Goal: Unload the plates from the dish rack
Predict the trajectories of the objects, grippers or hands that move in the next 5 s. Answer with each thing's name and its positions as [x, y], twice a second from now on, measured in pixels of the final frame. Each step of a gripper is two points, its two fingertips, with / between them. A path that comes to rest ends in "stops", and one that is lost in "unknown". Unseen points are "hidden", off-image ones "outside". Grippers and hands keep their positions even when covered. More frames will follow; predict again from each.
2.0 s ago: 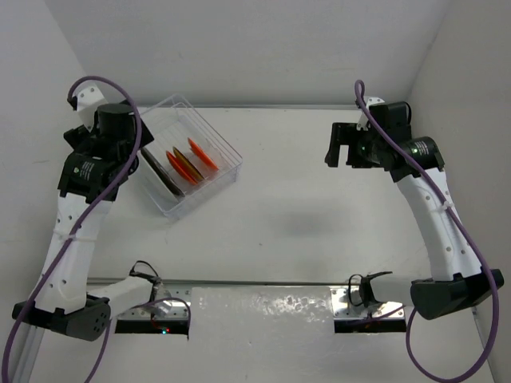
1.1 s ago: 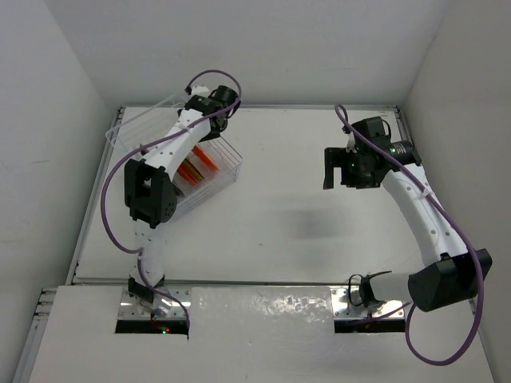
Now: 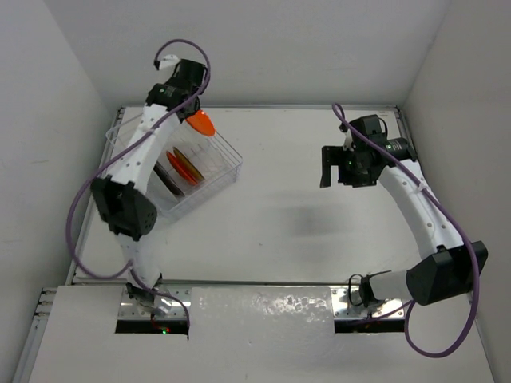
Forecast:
small orange plate: [199, 120] [267, 111] [278, 140] stops
small yellow patterned plate: [188, 164] [188, 164] [188, 164] [188, 164] [188, 164] [188, 164] [180, 149] [227, 78] [260, 113] [280, 138] [281, 139]
robot's left gripper: [179, 112]/[179, 112] [251, 101]/[251, 101] [257, 135]/[273, 125] [183, 105]/[206, 91] [174, 148]/[184, 144] [177, 155]/[182, 153] [171, 137]/[171, 137] [204, 79]/[204, 79] [249, 120]/[249, 120] [252, 124]/[269, 118] [168, 130]/[190, 115]
robot's right gripper: [323, 184]/[352, 184] [322, 176]/[351, 179] [323, 174]/[352, 178] [312, 184]/[338, 189] [306, 188]/[331, 193] [307, 189]/[333, 194] [308, 191]/[333, 195] [308, 187]/[334, 191] [314, 186]/[341, 190] [315, 186]/[342, 190] [311, 192]/[337, 196]

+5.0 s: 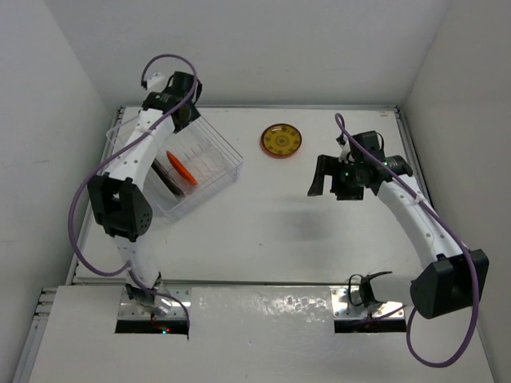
small orange plate: [181, 168] [181, 168] [187, 134] [207, 101] [278, 117] [280, 138] stops
robot's left gripper: [164, 134]/[185, 120] [169, 159]/[176, 155] [169, 159]/[169, 159] [185, 97]/[185, 97] [260, 115]/[260, 115] [257, 126]/[272, 119] [196, 100]/[222, 88] [157, 138]/[166, 135] [152, 144]/[159, 142] [150, 154]/[157, 152] [143, 138]/[154, 134]
robot's right gripper: [310, 192]/[336, 196] [308, 193]/[333, 198] [309, 195]/[334, 199] [309, 193]/[335, 199] [319, 178]/[345, 186] [322, 182]/[349, 190] [299, 182]/[323, 187] [293, 189]/[316, 193] stops

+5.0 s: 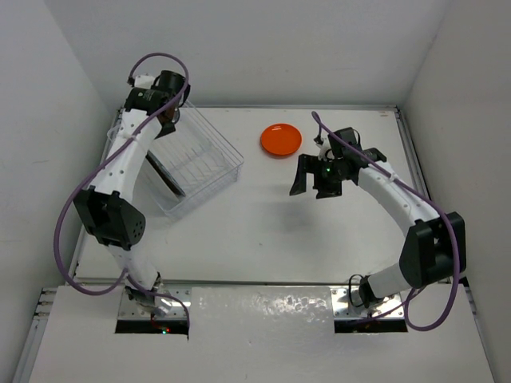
large dark teal plate: [164, 171] [164, 171] [164, 171] [161, 170] [156, 163] [159, 143] [177, 130] [234, 139] [254, 137] [353, 148] [350, 157]
robot's left gripper: [143, 138]/[154, 134] [146, 154]/[155, 151] [146, 158]/[151, 156] [146, 157]/[146, 157] [141, 143]/[141, 143] [135, 130]/[136, 130] [149, 117]/[149, 117] [204, 129]/[205, 129] [208, 127]/[220, 116] [158, 105]/[185, 91] [132, 147]/[162, 134]
robot's right gripper: [292, 193]/[315, 196] [292, 193]/[315, 196] [292, 193]/[315, 196] [292, 192]/[315, 196] [291, 191]/[314, 196] [286, 182]/[309, 188] [272, 163]/[290, 171] [263, 134]/[277, 143] [274, 134]/[274, 134] [372, 160]/[372, 160] [369, 161]/[371, 168]

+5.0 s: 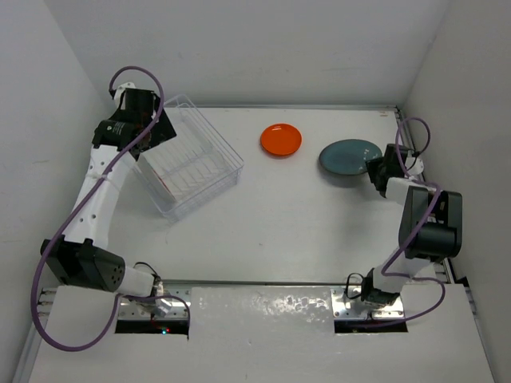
large red plate with teal flower: [156, 175] [156, 175] [155, 175] [153, 176] [151, 174] [154, 173] [152, 166] [183, 121] [221, 123] [237, 133] [239, 135]
robot's left gripper: [133, 147]/[162, 134] [121, 160]/[149, 145] [142, 166]/[144, 166] [131, 159]/[132, 159] [129, 158]/[130, 158] [141, 156]/[141, 156] [136, 150]/[137, 150] [143, 129]/[144, 128] [205, 117]/[205, 117] [208, 131]/[208, 130] [214, 133]/[216, 131]
robot's right gripper: [369, 162]/[371, 167] [362, 165]/[375, 187] [333, 181]/[358, 195] [325, 178]/[350, 192] [308, 162]/[332, 175] [306, 163]/[330, 175] [292, 165]/[313, 177] [263, 134]/[277, 144] [262, 131]/[279, 141] [281, 112]/[300, 123] [268, 129]/[268, 129]

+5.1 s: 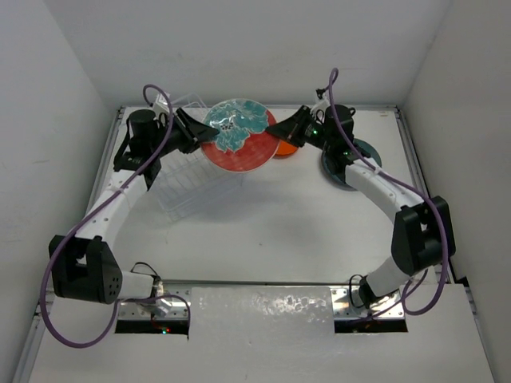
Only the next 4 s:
large red plate with teal flower: [240, 135] [285, 142] [353, 167] [355, 165] [351, 162] stops
robot's left gripper: [214, 134]/[217, 130] [214, 125]/[220, 119] [207, 117]/[214, 112] [206, 115]/[212, 110] [207, 116]/[213, 111] [210, 119]/[216, 114] [210, 119]/[216, 114] [117, 144]/[146, 126] [109, 181]/[140, 165]
robot's right gripper: [268, 128]/[268, 128] [315, 143]/[315, 143] [375, 177]/[375, 177] [372, 168]/[374, 177] [358, 159]/[369, 181] [345, 172]/[364, 189] [340, 173]/[361, 190] [367, 157]/[404, 161] [385, 188]/[424, 189]

